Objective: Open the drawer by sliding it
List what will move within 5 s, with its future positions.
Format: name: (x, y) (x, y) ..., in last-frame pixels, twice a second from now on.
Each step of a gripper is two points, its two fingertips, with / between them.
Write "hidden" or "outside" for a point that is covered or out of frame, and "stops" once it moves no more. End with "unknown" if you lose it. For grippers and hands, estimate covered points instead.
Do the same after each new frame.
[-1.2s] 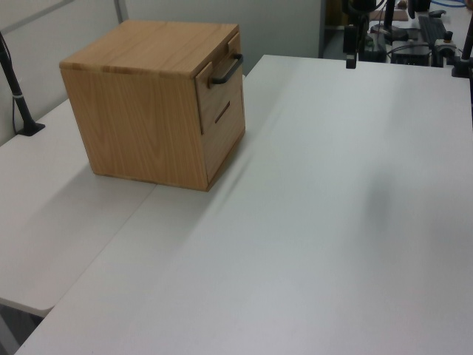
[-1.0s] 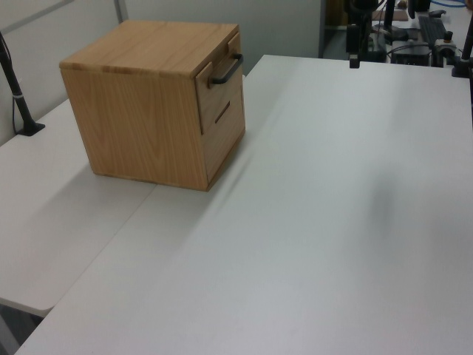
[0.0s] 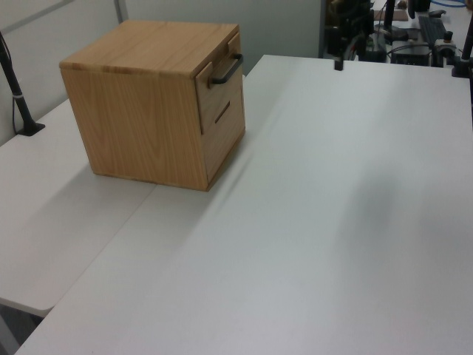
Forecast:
wooden drawer with black handle: (220, 80) (220, 80) (220, 80) (220, 80) (220, 80) (220, 80) (222, 80) (230, 82) (249, 86) (254, 87) (256, 87)
gripper: (360, 56)/(340, 70) (332, 62)/(299, 61) (290, 67)/(260, 52) (256, 70)/(238, 54) (234, 81)/(225, 71) (232, 76)/(225, 68) (232, 75)/(228, 71) (249, 76)/(245, 72) (289, 79)/(285, 75) (309, 79)/(301, 72) (334, 54)/(306, 34)

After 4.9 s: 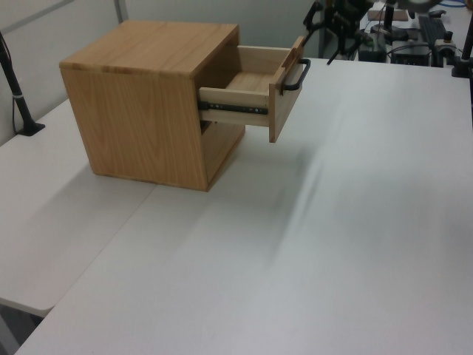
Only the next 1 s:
gripper: (326, 63)/(304, 47) (356, 38)/(322, 26) (374, 40)/(347, 45)

